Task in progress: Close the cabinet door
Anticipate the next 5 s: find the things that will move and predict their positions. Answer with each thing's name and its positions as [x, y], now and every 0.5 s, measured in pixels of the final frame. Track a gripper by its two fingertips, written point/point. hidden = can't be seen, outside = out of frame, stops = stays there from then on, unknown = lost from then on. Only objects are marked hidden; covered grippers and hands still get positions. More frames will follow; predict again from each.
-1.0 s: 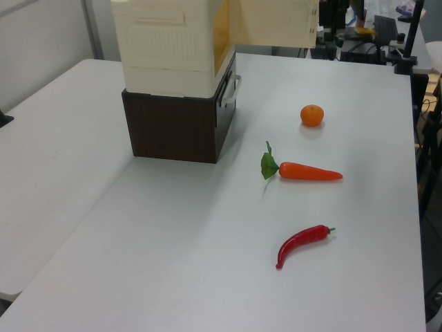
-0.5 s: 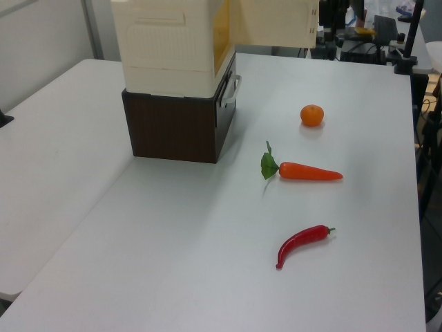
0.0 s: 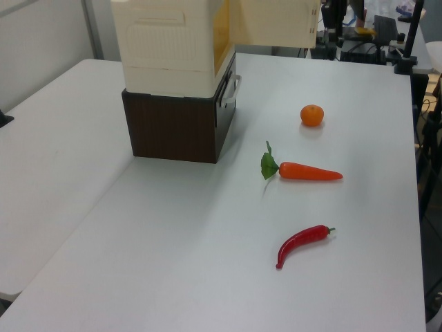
cream cabinet door: [274, 18] [274, 18] [274, 18] [274, 18] [272, 21] [267, 26] [256, 29] [242, 32] [230, 33] [223, 33] [223, 33]
gripper: [338, 35]/[333, 41] [345, 25]/[346, 28] [359, 13]/[359, 13] [338, 8]/[338, 8] [302, 26]/[302, 27] [286, 40]/[286, 40] [271, 50]/[271, 50] [242, 50]/[242, 50] [224, 43]/[224, 43] [223, 42]/[222, 42] [258, 74]/[258, 74]

